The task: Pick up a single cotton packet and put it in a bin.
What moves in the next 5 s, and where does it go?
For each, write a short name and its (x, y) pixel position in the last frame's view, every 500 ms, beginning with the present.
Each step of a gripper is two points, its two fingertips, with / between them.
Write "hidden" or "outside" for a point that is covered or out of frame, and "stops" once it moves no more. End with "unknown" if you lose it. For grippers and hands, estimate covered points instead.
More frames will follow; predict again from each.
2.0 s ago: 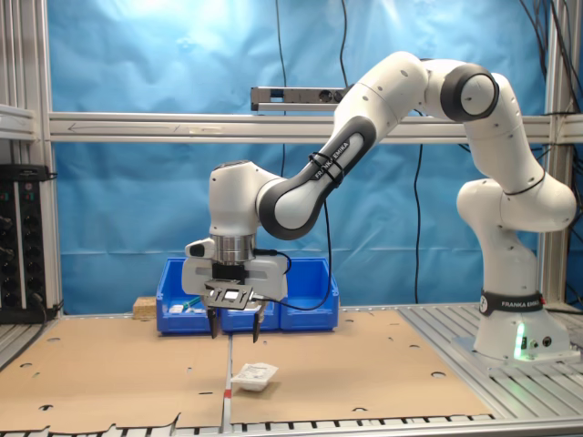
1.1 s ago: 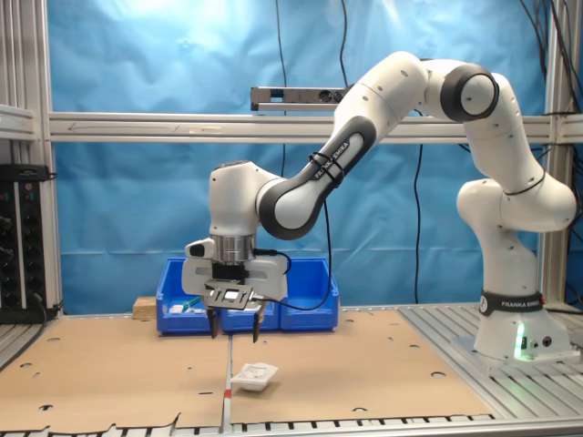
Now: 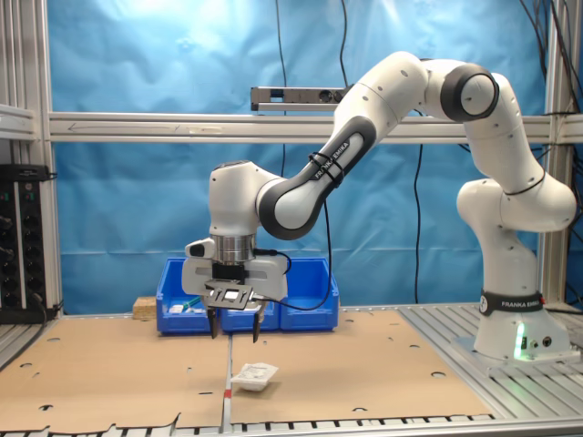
gripper: (216, 337)/(255, 342) (216, 337)/(255, 342) (216, 337)/(255, 342) (216, 337)/(255, 342) (216, 337)/(255, 342) (216, 337)/(255, 342) (216, 337)/(255, 342) (221, 341)/(259, 344) (236, 350)/(274, 352) (241, 353)/(279, 355) (247, 365)/(284, 365)

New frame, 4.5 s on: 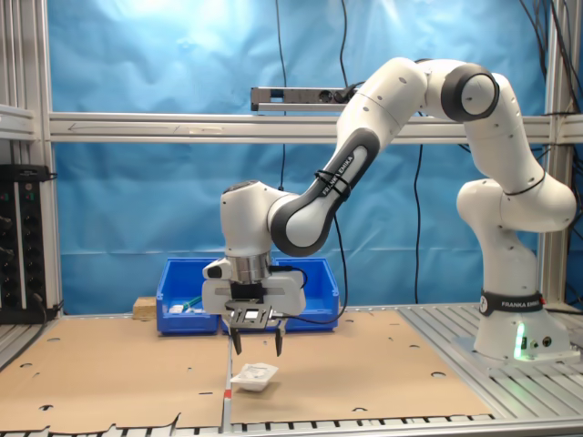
gripper: (241, 353)/(279, 355) (247, 365)/(284, 365) (245, 373)/(282, 375) (235, 368)/(273, 372) (233, 368)/(271, 372) (236, 374)/(273, 377) stops

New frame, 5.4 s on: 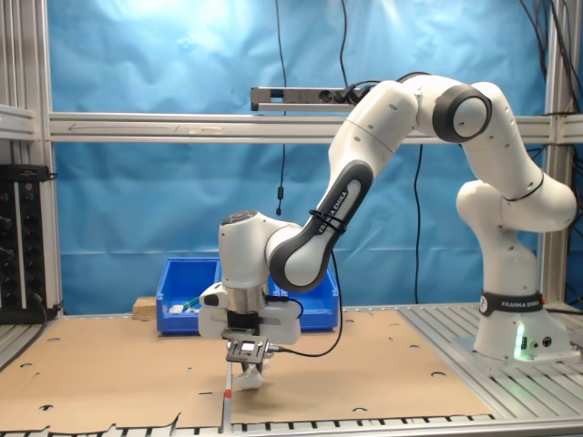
white cotton packet: (251, 375) (246, 363) (241, 350) (239, 336) (245, 312) (251, 288) (257, 267) (269, 256) (283, 253) (293, 254) (301, 256)
gripper: (241, 376)/(267, 379) (251, 377)/(256, 377) (249, 373)/(254, 373) (233, 332)/(238, 333) (231, 301)/(236, 302) (250, 287)/(256, 288) (255, 269)/(259, 270) (268, 255)/(272, 256) (282, 255)/(286, 255) (291, 254)/(295, 255) (300, 257)/(304, 257)

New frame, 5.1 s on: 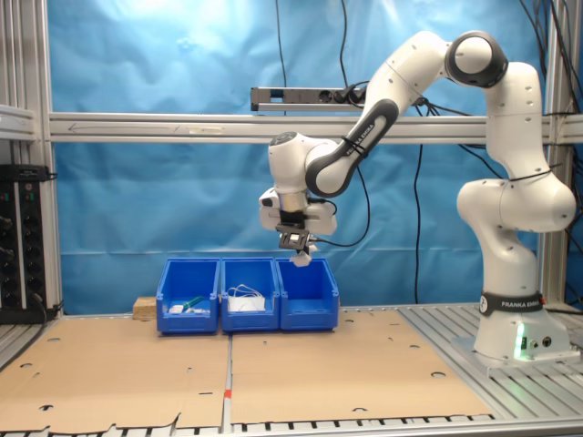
white cotton packet: (302, 257) (304, 255) (304, 254) (304, 254) (304, 254) (306, 263) (310, 286) (313, 309) stops
gripper: (302, 257)/(306, 258) (304, 255)/(308, 255) (304, 254)/(308, 255) (304, 254)/(308, 255) (304, 254)/(308, 255) (304, 254)/(308, 255) (301, 254)/(311, 255) (293, 253)/(319, 256) stops

